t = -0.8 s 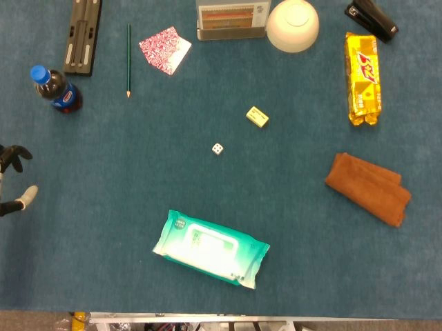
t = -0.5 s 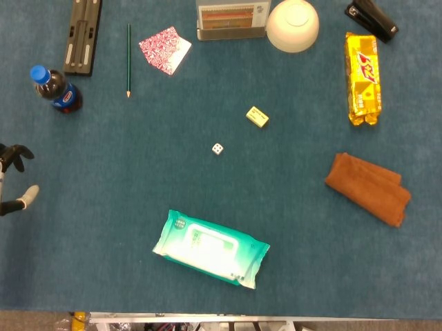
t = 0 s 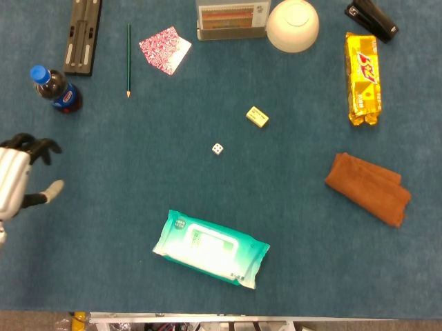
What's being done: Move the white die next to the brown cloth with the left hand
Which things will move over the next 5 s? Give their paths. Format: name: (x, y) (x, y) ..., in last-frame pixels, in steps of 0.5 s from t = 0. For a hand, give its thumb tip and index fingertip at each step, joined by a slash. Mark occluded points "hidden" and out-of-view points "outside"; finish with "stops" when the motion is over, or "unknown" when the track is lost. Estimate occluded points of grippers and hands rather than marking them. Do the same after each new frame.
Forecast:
left robot hand: (61, 182)/(49, 163) (126, 191)/(127, 168) (180, 198)/(190, 175) (212, 195)/(223, 177) (225, 180)/(238, 165) (220, 165)/(239, 148) (215, 161)/(235, 146) (213, 158)/(232, 143) (211, 155)/(229, 140) (211, 155)/(226, 142) (211, 156)/(223, 145)

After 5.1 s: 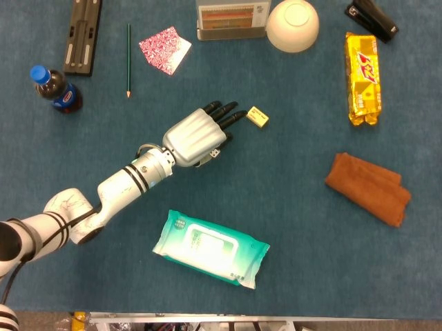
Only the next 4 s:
white die: (215, 152) (203, 142) (174, 121) (152, 108) (220, 120) (302, 146) (327, 158) stops
left robot hand: (211, 156)/(222, 146) (200, 146)/(208, 136) (172, 126)/(177, 115) (151, 113)/(153, 101) (136, 119)/(145, 90) (123, 129)/(136, 90) (116, 132)/(127, 98) (81, 131)/(80, 99) (33, 150)/(28, 121)

